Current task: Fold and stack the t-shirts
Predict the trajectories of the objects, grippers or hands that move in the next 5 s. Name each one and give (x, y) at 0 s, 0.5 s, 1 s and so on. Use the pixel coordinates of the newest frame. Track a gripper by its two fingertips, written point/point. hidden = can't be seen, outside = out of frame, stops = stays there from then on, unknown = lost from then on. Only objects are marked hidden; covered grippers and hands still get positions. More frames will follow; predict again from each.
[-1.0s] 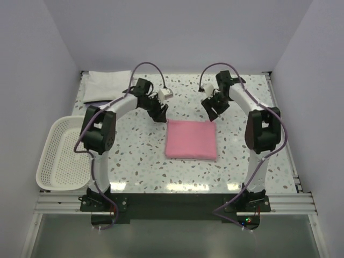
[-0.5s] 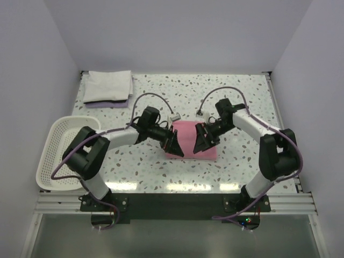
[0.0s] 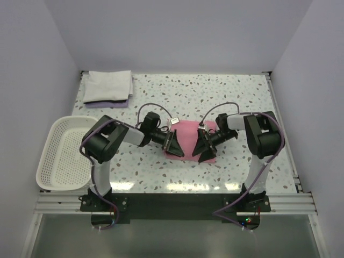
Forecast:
folded pink t-shirt: (191, 141) (191, 140) (191, 141) (192, 136) (192, 136) (192, 136) (192, 136) (192, 135) (191, 135) (191, 135) (184, 124)
robot's left gripper: (180, 156)/(184, 155) (171, 152)/(175, 152) (182, 120)/(187, 123) (170, 118)/(177, 119) (139, 97)/(153, 103) (132, 122)/(146, 123) (135, 127)/(148, 127) (148, 137)/(157, 133) (162, 139)/(168, 131) (173, 139)/(177, 132) (175, 125)/(175, 125)
robot's right gripper: (193, 156)/(199, 162) (200, 145)/(205, 151) (197, 121)/(203, 125) (200, 117)/(206, 121) (182, 128)/(190, 118) (168, 161)/(171, 152) (168, 157)/(169, 154) (169, 147)/(169, 147) (168, 143)/(168, 143) (167, 144)/(167, 144) (167, 144)/(172, 134)

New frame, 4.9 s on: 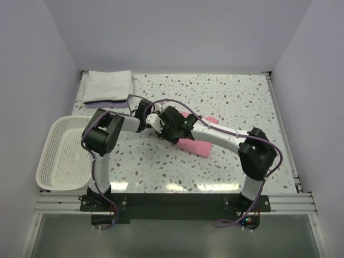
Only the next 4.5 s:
folded pink t-shirt: (190, 133) (165, 97) (146, 89) (140, 81) (138, 77) (127, 78) (113, 81) (107, 82) stops
robot's left gripper: (177, 131)/(177, 131) (158, 95)/(158, 96) (135, 82)/(136, 83) (130, 73)/(131, 73) (129, 72)/(130, 72) (117, 72)/(118, 72) (96, 82)/(97, 82) (83, 91)/(93, 89) (64, 75)/(82, 74) (126, 94)/(142, 103)
robot's right gripper: (168, 140)/(168, 140) (185, 127)/(197, 115) (190, 133)/(202, 120) (191, 134)/(203, 121) (192, 134)/(204, 121) (192, 135)/(204, 122) (191, 137)/(203, 124) (190, 136)/(202, 123) (201, 131)/(215, 120) (220, 125)/(236, 120)

